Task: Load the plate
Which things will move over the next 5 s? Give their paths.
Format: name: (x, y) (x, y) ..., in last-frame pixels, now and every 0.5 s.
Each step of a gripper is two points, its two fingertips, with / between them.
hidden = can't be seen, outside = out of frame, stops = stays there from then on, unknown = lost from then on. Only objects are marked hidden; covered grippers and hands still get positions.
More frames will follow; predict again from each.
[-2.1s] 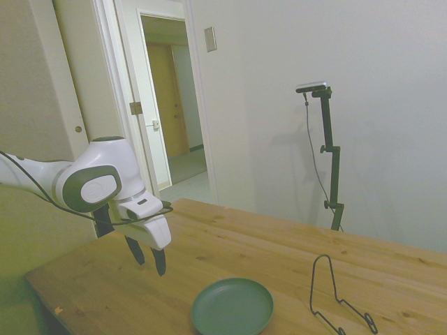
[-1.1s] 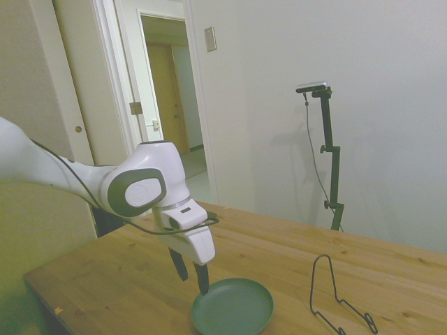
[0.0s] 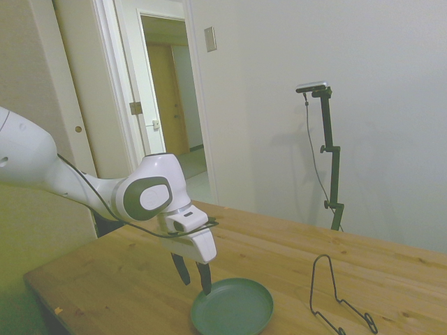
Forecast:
green plate: (232, 308) (232, 308) (232, 308) (232, 308) (230, 308) (228, 301) (220, 282) (229, 265) (274, 275) (316, 272) (337, 248)
gripper: (207, 290)/(189, 282) (208, 296)/(190, 289) (209, 295)/(193, 289) (207, 293)/(200, 290) (206, 288)/(206, 288) (202, 277)/(202, 277) (191, 250)/(191, 250) (200, 230)/(200, 230) (240, 238)/(240, 238) (278, 227)/(278, 227) (292, 203)/(292, 203)

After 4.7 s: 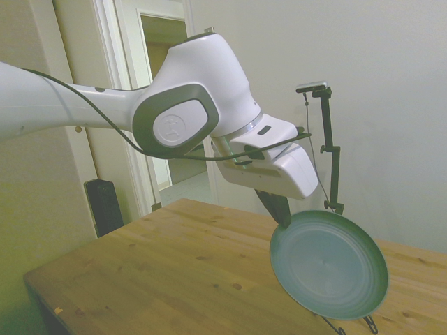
green plate: (329, 265) (342, 237) (339, 238) (331, 243) (314, 254) (309, 242) (308, 226) (303, 218) (300, 218) (294, 212) (291, 207)
gripper: (285, 221)/(285, 221) (294, 205)/(294, 205) (283, 212)/(283, 212) (295, 206)/(295, 206) (271, 227)/(271, 227) (268, 204)/(268, 204) (263, 208)/(263, 208) (259, 203)/(259, 203) (254, 205)/(254, 205) (254, 206)/(253, 206) (246, 198)/(246, 198)

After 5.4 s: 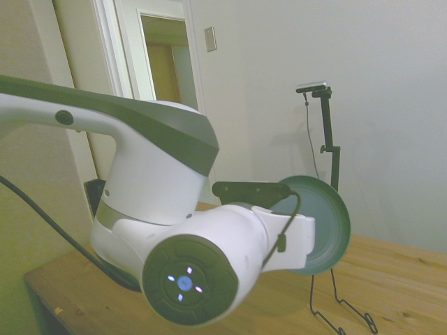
green plate: (304, 225) (342, 238) (342, 252) (339, 265) (341, 273) (336, 257) (333, 253) (335, 265) (338, 272) (339, 274) (337, 277)
gripper: (257, 217)/(257, 217) (303, 223)/(303, 223) (299, 237)/(299, 237) (299, 253)/(299, 253) (300, 266)/(300, 266) (290, 250)/(290, 250) (288, 247)/(288, 247) (288, 258)/(288, 258) (293, 268)/(293, 268) (294, 268)/(294, 268) (298, 268)/(289, 267)

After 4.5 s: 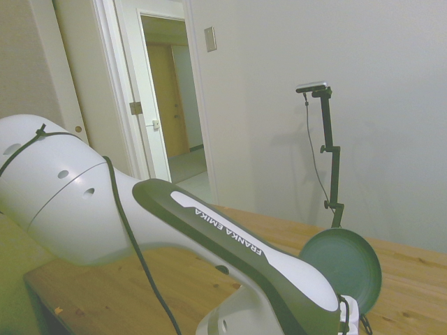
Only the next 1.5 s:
green plate: (339, 274) (337, 277) (334, 279) (332, 281)
gripper: (294, 268)/(294, 268) (298, 268)/(289, 267) (293, 246)/(265, 245) (283, 238)/(245, 233)

